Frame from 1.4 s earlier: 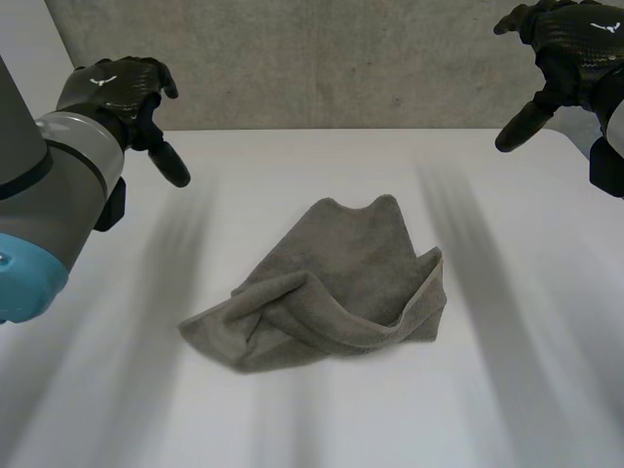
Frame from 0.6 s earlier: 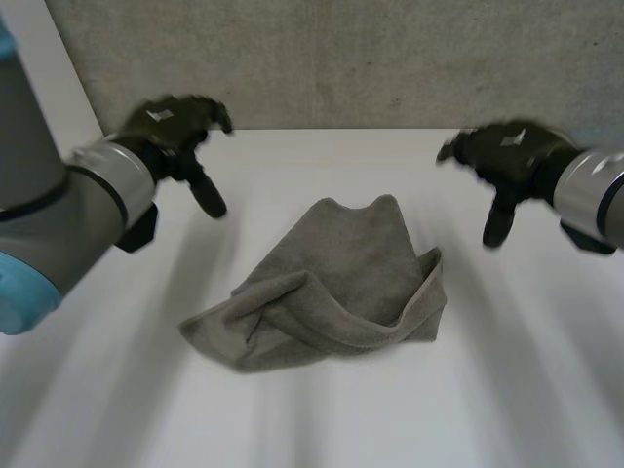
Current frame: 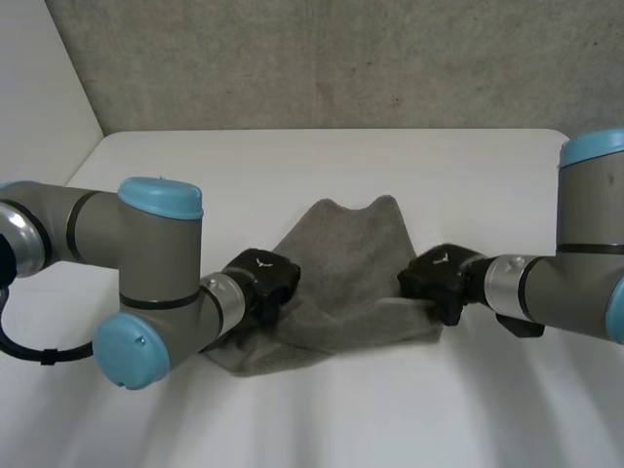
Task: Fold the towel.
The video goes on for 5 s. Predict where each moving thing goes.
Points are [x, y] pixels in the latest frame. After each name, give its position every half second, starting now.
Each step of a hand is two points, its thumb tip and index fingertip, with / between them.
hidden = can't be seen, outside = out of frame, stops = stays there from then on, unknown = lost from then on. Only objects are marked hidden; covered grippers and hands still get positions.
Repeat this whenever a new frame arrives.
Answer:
grey towel: [327, 291] [310, 276] [294, 262] [288, 255] [290, 254] [290, 254] [290, 196] [297, 240] [298, 261] [293, 250] [288, 245]
left robot hand: [272, 320]/[293, 285] [242, 310]/[261, 266] [213, 301]/[229, 247] [191, 312]/[211, 259] [182, 329]/[201, 280] [161, 315]/[174, 272] [94, 183]/[103, 139] [103, 259]/[112, 220] [114, 282]/[122, 245] [105, 252]/[113, 216] [107, 239]/[113, 205]
right robot hand: [449, 321]/[403, 291] [435, 309]/[394, 279] [420, 298]/[386, 267] [427, 300]/[395, 269] [446, 307]/[414, 280] [445, 306]/[421, 283] [458, 182]/[442, 170] [445, 272]/[420, 231] [427, 341]/[399, 291] [433, 328]/[405, 298] [428, 312]/[407, 282]

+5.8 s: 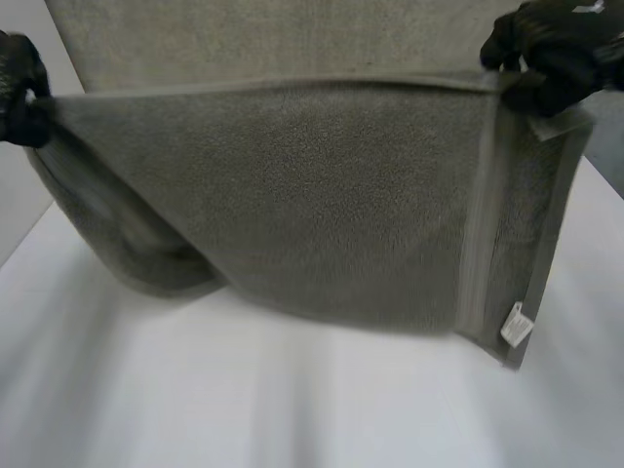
grey towel: [317, 200] [302, 179] [291, 148] [302, 199] [283, 242] [293, 263] [297, 269] [302, 269] [307, 268] [400, 277] [345, 282]
left robot hand: [41, 137]/[45, 95] [115, 102]/[117, 65] [131, 125]/[135, 88] [135, 204]/[140, 173] [101, 199]/[114, 146] [147, 227]/[163, 171] [122, 243]/[136, 176] [122, 258]/[131, 186] [133, 274]/[136, 200] [131, 276]/[134, 199] [133, 281]/[136, 205]
right robot hand: [515, 100]/[488, 63] [457, 97]/[439, 68] [441, 154]/[418, 129] [446, 201]/[422, 178] [487, 223]/[463, 197] [462, 251]/[424, 199] [471, 234]/[431, 164] [487, 260]/[457, 207] [503, 300]/[485, 271] [554, 201]/[535, 175] [395, 258]/[359, 206]

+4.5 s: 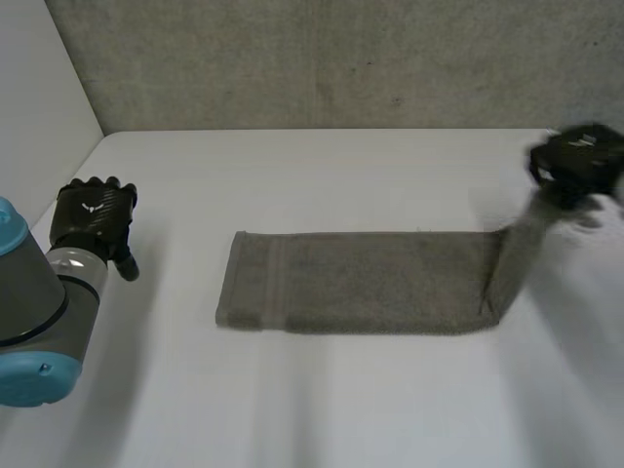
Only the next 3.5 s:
grey towel: [400, 277] [345, 282] [324, 283] [326, 283] [319, 286] [294, 291] stops
left robot hand: [131, 276]/[134, 199] [133, 281]/[136, 205] [143, 288]/[149, 211] [151, 278]/[156, 201] [150, 239]/[149, 158] [157, 192]/[145, 100] [188, 255]/[185, 172] [219, 318]/[225, 243]
right robot hand: [554, 201]/[535, 175] [395, 258]/[359, 206] [383, 302]/[345, 256] [435, 300]/[405, 269] [394, 272]/[360, 230] [290, 292]/[237, 224] [310, 305]/[268, 236] [331, 318]/[300, 248]

